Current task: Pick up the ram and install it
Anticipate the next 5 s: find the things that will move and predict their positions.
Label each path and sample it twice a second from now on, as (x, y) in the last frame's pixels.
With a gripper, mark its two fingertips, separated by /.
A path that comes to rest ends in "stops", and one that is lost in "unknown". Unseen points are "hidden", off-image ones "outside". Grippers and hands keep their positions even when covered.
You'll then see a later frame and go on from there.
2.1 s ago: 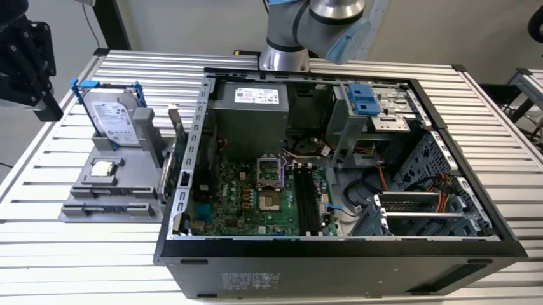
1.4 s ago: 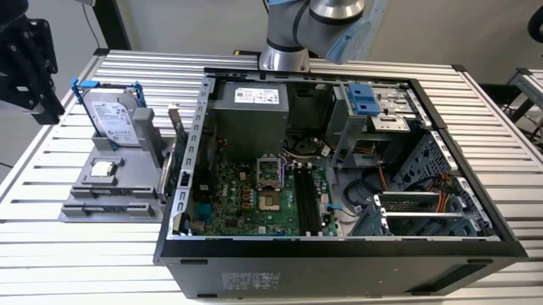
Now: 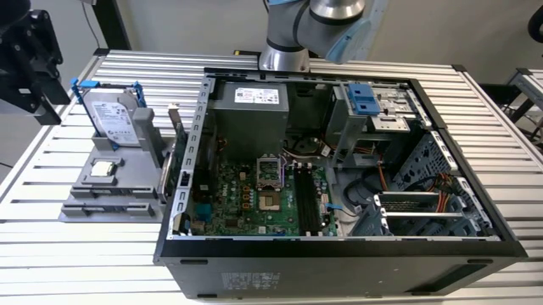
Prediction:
gripper: (62, 80)/(38, 130) (65, 85)/(41, 135) (67, 89)/(43, 138) (67, 89)/(44, 138) (67, 89)/(44, 138) (68, 91)/(45, 140) (71, 95)/(49, 145) (74, 100)/(52, 149) (76, 104)/(55, 153) stops

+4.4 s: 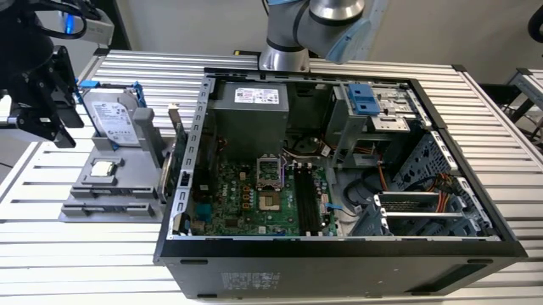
gripper: (76, 105)/(55, 154) (77, 106)/(56, 155) (78, 108)/(57, 157) (80, 111)/(60, 160) (81, 114)/(61, 162) (81, 114)/(61, 162) (81, 114)/(62, 163) (82, 116)/(62, 164) (83, 120)/(65, 168) (87, 124)/(67, 172) (90, 129)/(69, 177)

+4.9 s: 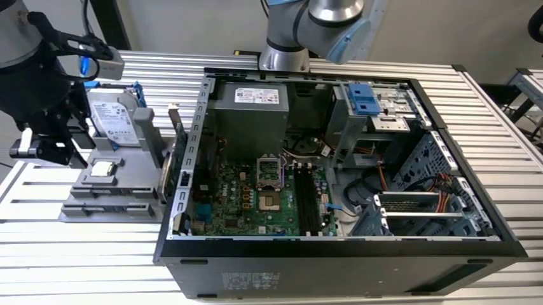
gripper: (89, 128)/(69, 176) (91, 136)/(71, 184) (92, 143)/(72, 191) (94, 147)/(75, 196) (97, 151)/(78, 199) (99, 155)/(81, 203) (102, 159)/(84, 206) (104, 163)/(85, 210) (105, 167)/(87, 214) (107, 170)/(90, 217) (109, 173)/(92, 220)

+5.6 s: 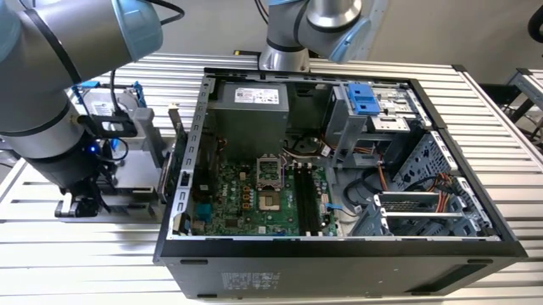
gripper: (111, 177)/(95, 223) (112, 180)/(96, 226) (113, 182)/(96, 228) (113, 182)/(97, 228) (114, 181)/(98, 226) (114, 181)/(98, 226) (114, 181)/(98, 226) (109, 206)/(109, 206) stops

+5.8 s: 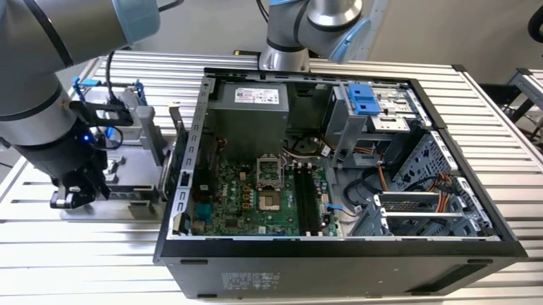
RAM stick: (99, 196) (96, 193) (93, 189) (90, 186) (89, 184) (89, 182) (89, 180) (83, 171) (75, 160) (68, 151) (60, 141)
gripper: (101, 195)/(101, 195) (99, 192)/(99, 192) (96, 187)/(96, 187) (93, 184)/(93, 184) (92, 183)/(92, 183) (93, 182)/(93, 182) (90, 178)/(90, 178) (84, 169)/(84, 169) (77, 160)/(77, 160) (70, 149)/(70, 149) (62, 137)/(62, 137)

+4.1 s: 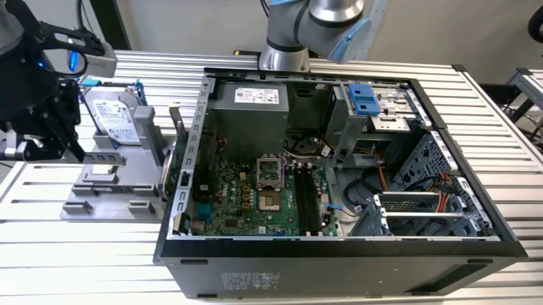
RAM stick: (73, 158) (66, 150) (58, 138) (49, 123) (44, 116) (43, 111) (49, 111) (55, 111) (62, 111) (68, 111) (73, 111)
gripper: (76, 158)/(76, 158) (68, 147)/(68, 147) (60, 135)/(60, 135) (51, 122)/(51, 122) (42, 110)/(42, 110) (42, 109)/(42, 109) (46, 109)/(46, 109) (57, 109)/(57, 109) (64, 110)/(64, 110) (71, 110)/(71, 110) (78, 110)/(78, 110)

